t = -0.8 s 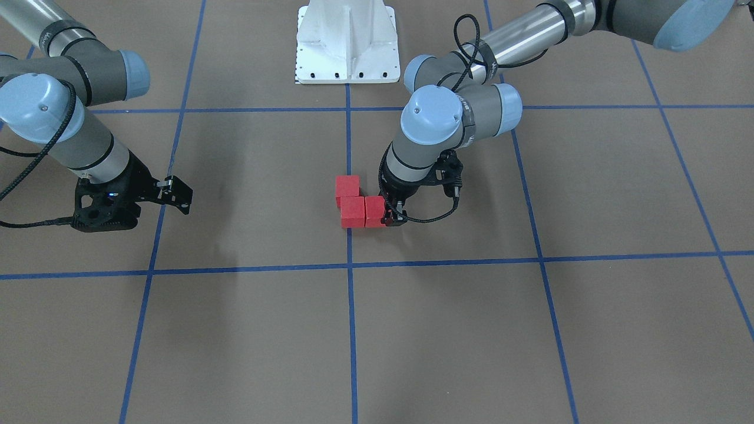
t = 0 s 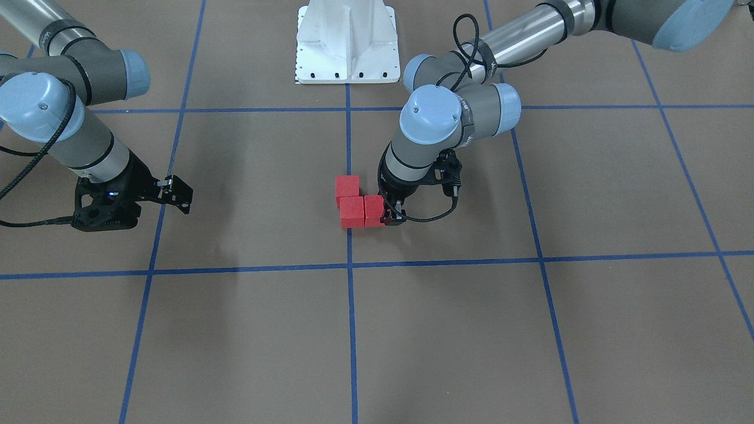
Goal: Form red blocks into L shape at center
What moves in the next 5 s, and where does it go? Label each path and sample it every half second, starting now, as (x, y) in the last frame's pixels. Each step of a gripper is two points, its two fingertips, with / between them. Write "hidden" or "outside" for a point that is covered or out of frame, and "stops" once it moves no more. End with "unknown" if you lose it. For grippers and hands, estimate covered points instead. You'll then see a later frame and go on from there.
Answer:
robot's left gripper: (381, 200)/(383, 222) (381, 200)/(383, 221) (380, 199)/(382, 221) (378, 191)/(381, 224) (378, 182)/(381, 220) (394, 171)/(397, 209) (394, 170)/(397, 207) (390, 166)/(392, 203) (388, 165)/(390, 202) stops

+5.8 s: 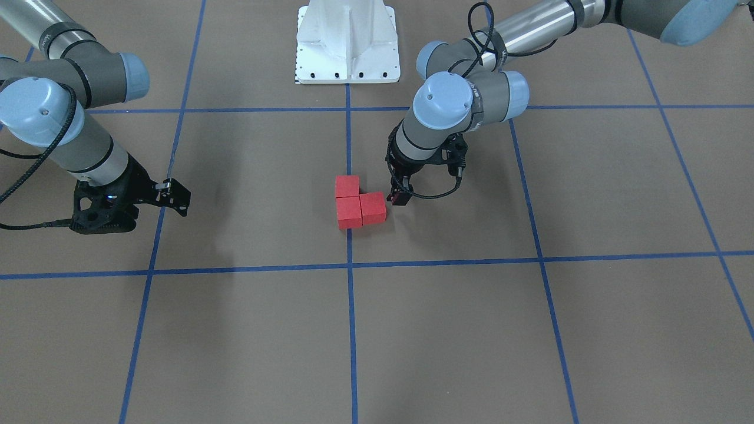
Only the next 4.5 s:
robot's left gripper: (390, 165)/(392, 202) (427, 169)/(426, 205) (527, 167)/(514, 198) (669, 168)/(640, 184) outside/(735, 176) outside/(743, 174) outside/(743, 173) outside/(744, 172) outside/(746, 169) outside/(749, 169)
robot's right gripper: (184, 212)/(139, 215) (176, 213)/(131, 215) (108, 223)/(59, 222) outside outside outside outside outside outside outside

